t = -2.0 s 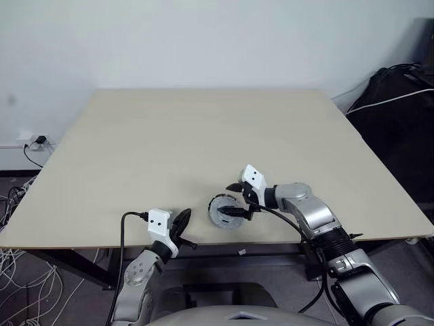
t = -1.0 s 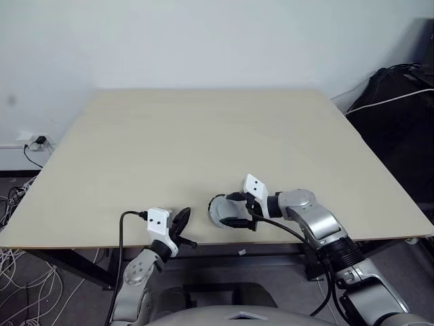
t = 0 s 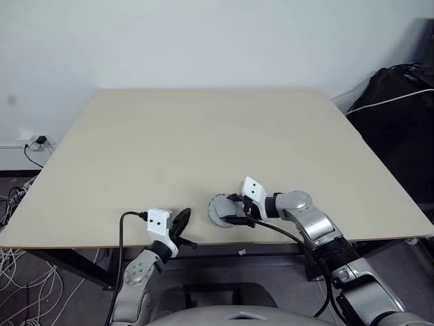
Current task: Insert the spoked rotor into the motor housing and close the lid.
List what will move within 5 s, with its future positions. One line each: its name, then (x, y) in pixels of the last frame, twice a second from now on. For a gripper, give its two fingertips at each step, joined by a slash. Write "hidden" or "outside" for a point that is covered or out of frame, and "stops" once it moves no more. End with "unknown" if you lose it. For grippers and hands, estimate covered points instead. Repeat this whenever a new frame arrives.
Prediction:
left gripper: (171, 212)/(191, 208) (171, 212)/(191, 208) (171, 212)/(191, 208) (170, 213)/(190, 209) (170, 213)/(190, 209) (180, 202)/(199, 202) (192, 190)/(210, 195) (201, 191)/(218, 200) stops

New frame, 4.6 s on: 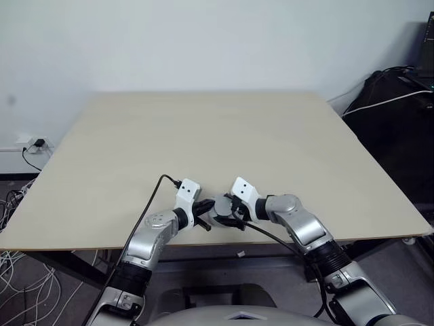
right gripper: (213, 217)/(224, 195) (216, 217)/(225, 194) (218, 217)/(227, 193) (234, 210)/(248, 194) (235, 215)/(252, 209) (237, 195)/(243, 198) (232, 200)/(238, 202) (227, 206)/(234, 210) (222, 211)/(230, 215) stops

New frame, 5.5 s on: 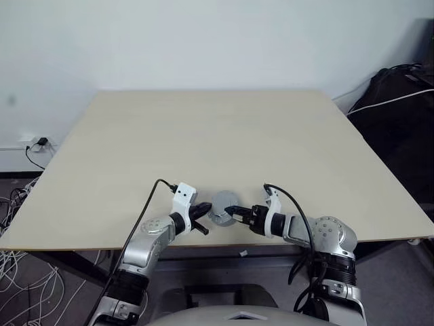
gray round lid: (224, 206) (220, 204) (214, 192) (206, 180) (197, 176) (190, 182) (189, 189) (188, 197) (185, 200) stops
gray motor housing: (224, 211) (220, 209) (214, 196) (206, 184) (197, 180) (191, 186) (190, 194) (189, 202) (186, 205) stops
left gripper: (196, 195)/(212, 204) (191, 200)/(213, 192) (177, 211)/(190, 202) (171, 213)/(174, 204) (178, 202)/(174, 195) (180, 200)/(174, 191) (180, 202)/(175, 191) (179, 203)/(175, 190) (176, 200)/(175, 192) (174, 201)/(173, 193) (172, 203)/(170, 194)
right gripper: (224, 209)/(231, 216) (222, 206)/(230, 214) (216, 193)/(224, 202) (210, 181)/(218, 190) (201, 176)/(210, 186) (196, 182)/(205, 192) (194, 190)/(203, 200) (192, 199)/(202, 208) (188, 202)/(199, 213) (187, 203)/(197, 213) (186, 201)/(196, 211)

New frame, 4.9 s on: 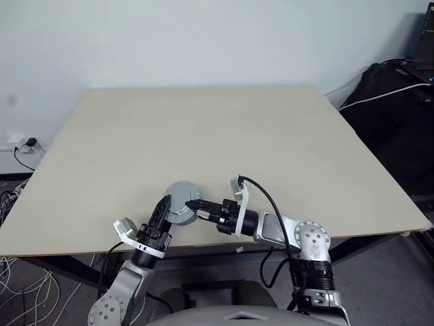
gray round lid: (182, 201) (183, 202) (184, 203) (157, 201) (127, 181) (111, 179) (109, 187) (108, 191) stops
gray motor housing: (183, 206) (184, 206) (186, 207) (159, 205) (129, 185) (113, 183) (111, 191) (109, 194) stops
left gripper: (172, 202)/(170, 194) (173, 203)/(171, 195) (173, 204)/(171, 196) (147, 203)/(145, 195) (117, 186)/(115, 178) (103, 184)/(99, 177) (100, 193)/(93, 182) (100, 198)/(89, 183) (117, 208)/(113, 196) (133, 214)/(145, 203) (131, 203)/(158, 197)
right gripper: (185, 203)/(195, 213) (189, 193)/(198, 203) (193, 182)/(201, 193) (200, 181)/(207, 192) (199, 185)/(206, 195) (200, 191)/(207, 199) (201, 193)/(207, 201) (200, 192)/(207, 201) (202, 192)/(208, 200) (208, 190)/(219, 195) (227, 193)/(250, 185)

